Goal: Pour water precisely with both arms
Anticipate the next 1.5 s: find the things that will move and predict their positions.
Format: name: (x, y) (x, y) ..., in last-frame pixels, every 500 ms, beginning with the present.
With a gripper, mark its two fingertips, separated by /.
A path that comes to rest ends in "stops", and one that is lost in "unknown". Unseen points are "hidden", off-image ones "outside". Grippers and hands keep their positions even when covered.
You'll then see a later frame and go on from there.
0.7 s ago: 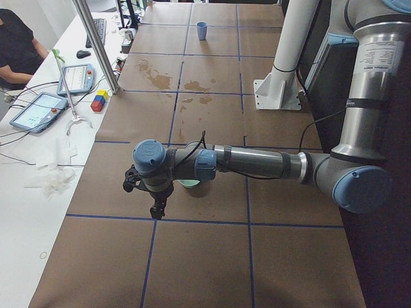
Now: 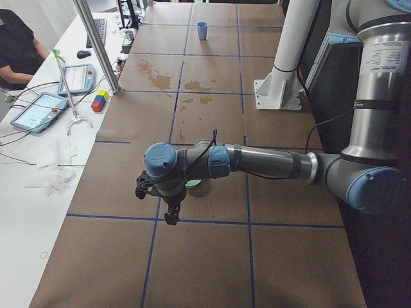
robot's left gripper: (177, 220)/(183, 196) (182, 225)/(189, 201) (186, 227)/(192, 203) (182, 231)/(188, 207)

